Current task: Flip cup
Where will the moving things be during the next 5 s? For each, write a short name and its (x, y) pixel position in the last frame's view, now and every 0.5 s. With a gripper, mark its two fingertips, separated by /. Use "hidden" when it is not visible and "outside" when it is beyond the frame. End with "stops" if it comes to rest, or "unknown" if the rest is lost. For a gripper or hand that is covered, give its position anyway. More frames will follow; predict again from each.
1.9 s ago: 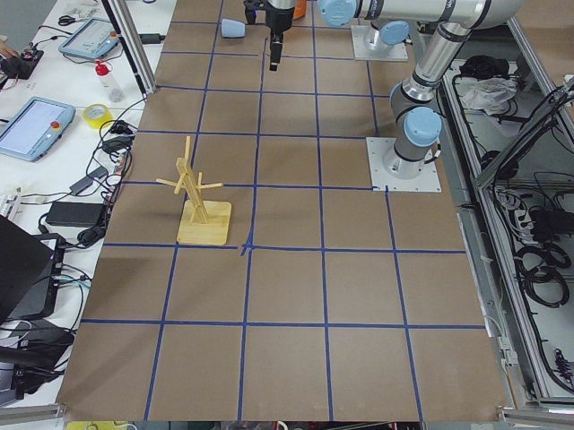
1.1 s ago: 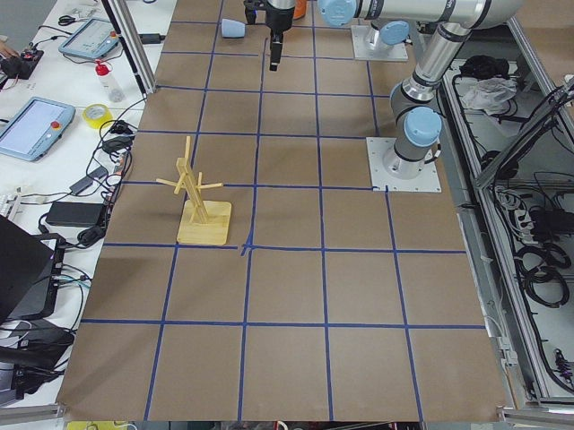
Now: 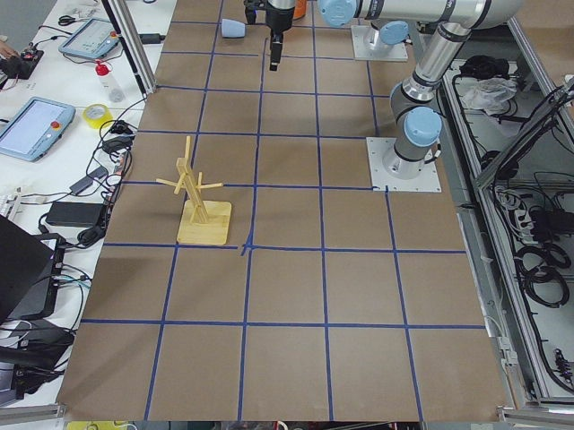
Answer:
light blue cup: (233, 29) (233, 29) (233, 29) (233, 29) (233, 29) (232, 29) (230, 29) (228, 36) (233, 59) (237, 82) (241, 94)
left gripper: outside outside (251, 20)/(252, 12) (235, 25)/(236, 16) (229, 30)/(230, 21) (228, 35)/(229, 25) (226, 38)/(227, 27) (227, 46)/(225, 34) (237, 64)/(227, 57) (247, 83)/(228, 80) (252, 93)/(231, 90)

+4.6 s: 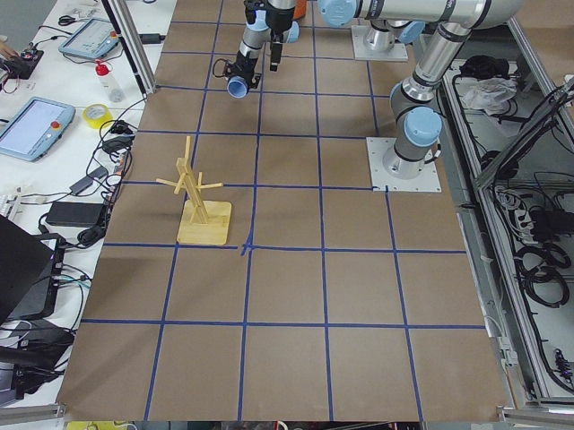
light blue cup: (238, 86) (242, 95) (246, 104) (246, 106) (246, 106) (246, 106) (247, 106) (247, 106) hidden hidden hidden
left gripper: (248, 86)/(228, 83) (253, 94)/(232, 92) (257, 102)/(236, 100) (257, 103)/(236, 101) (256, 95)/(236, 93) (255, 73)/(236, 71) (251, 42)/(240, 38) (246, 14)/(246, 7) outside outside outside
right gripper: (274, 71)/(274, 67) (274, 71)/(274, 67) (273, 71)/(273, 67) (267, 72)/(267, 68) (259, 78)/(259, 73) (246, 89)/(246, 84) (239, 102)/(240, 98) (241, 113)/(242, 108) stops

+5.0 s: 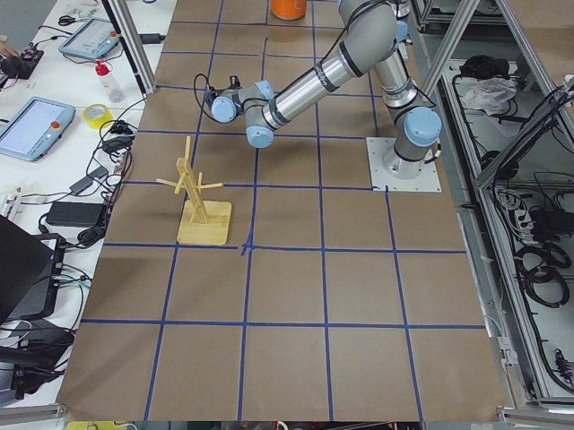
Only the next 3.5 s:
light blue cup: hidden hidden (209, 135) (214, 142) (220, 149) stops
right gripper: (240, 110)/(240, 106) (226, 119)/(226, 115) (211, 129)/(212, 124) (212, 136)/(213, 131) (219, 139)/(220, 134) (233, 112)/(234, 107) (247, 85)/(248, 79) (257, 66)/(257, 61)

